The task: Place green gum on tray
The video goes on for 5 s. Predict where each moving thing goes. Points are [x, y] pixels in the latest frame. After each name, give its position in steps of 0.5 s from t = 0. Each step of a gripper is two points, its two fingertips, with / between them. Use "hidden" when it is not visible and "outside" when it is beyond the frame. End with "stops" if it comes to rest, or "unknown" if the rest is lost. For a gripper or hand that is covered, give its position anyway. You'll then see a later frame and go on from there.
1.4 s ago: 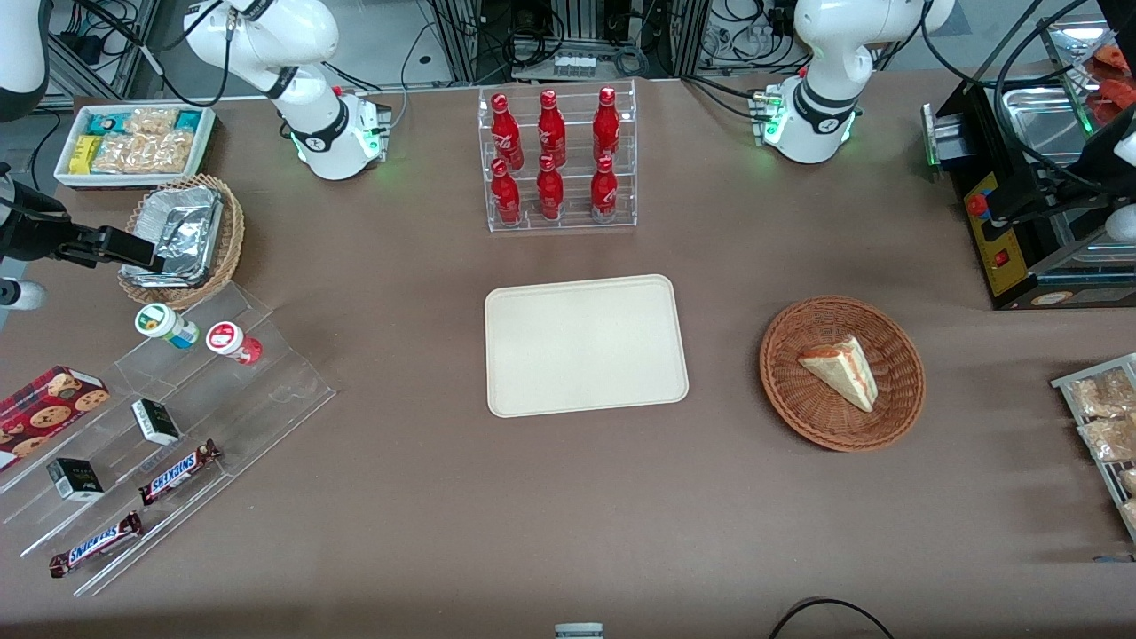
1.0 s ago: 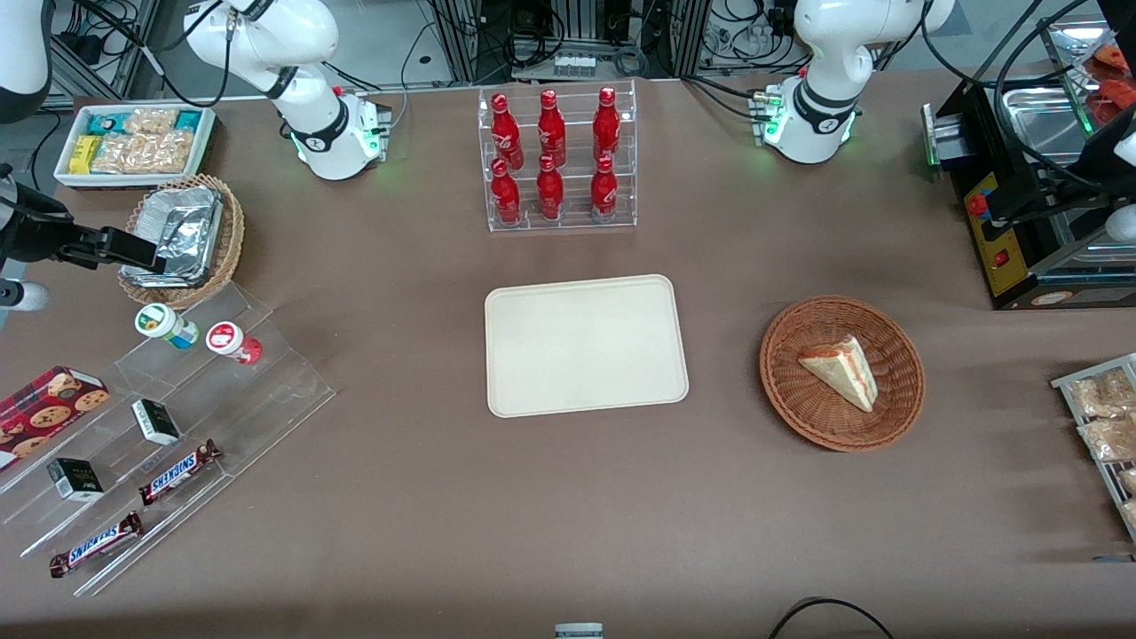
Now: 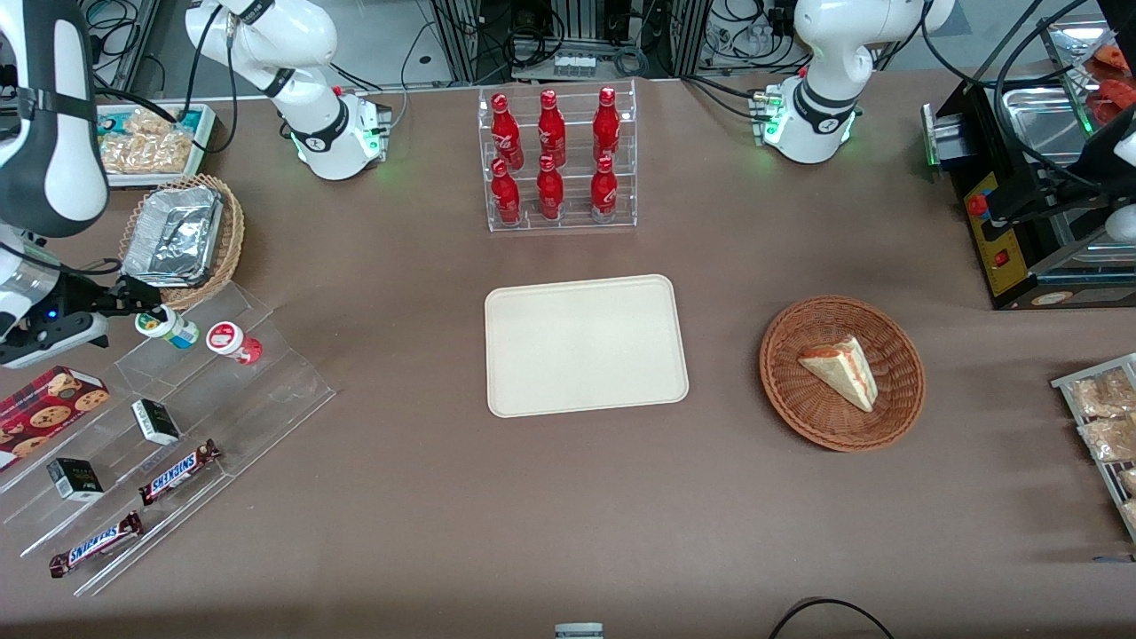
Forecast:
green gum bottle with white lid: [165, 325] [165, 325] [165, 325] [165, 325] [165, 325] [165, 325] [161, 318] [227, 299] [355, 288] hidden hidden
gripper: [107, 341]/[162, 318] [117, 338]/[170, 311] [119, 336]/[171, 310] [125, 336]/[176, 310] [134, 336]/[176, 315] [140, 336]/[172, 320] [129, 327]/[161, 308] [198, 306]/[232, 286] [322, 290]/[358, 276] [441, 301]/[475, 297] [509, 317]/[541, 318]

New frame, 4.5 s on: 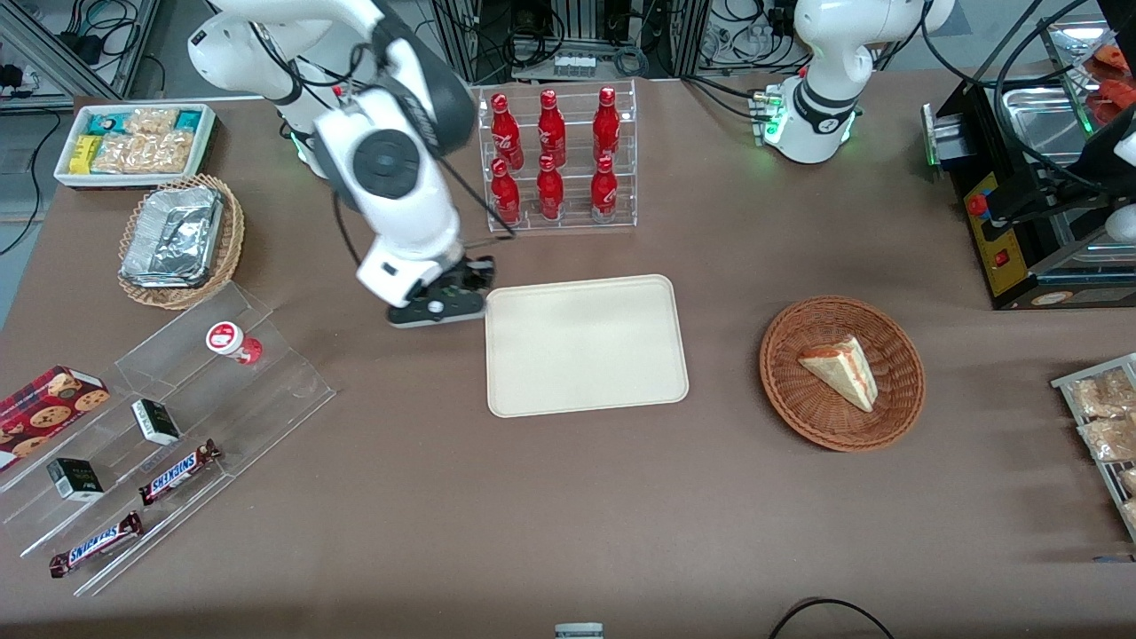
gripper: [438, 301]/[472, 296] [506, 317]/[538, 317] [550, 320]/[580, 321] [561, 327]/[590, 327] [570, 325]/[599, 326] [564, 327]/[611, 328] [513, 317]/[567, 320] [388, 267]/[451, 273] [242, 224]/[310, 228] [146, 216]/[212, 215] [122, 211]/[189, 210]

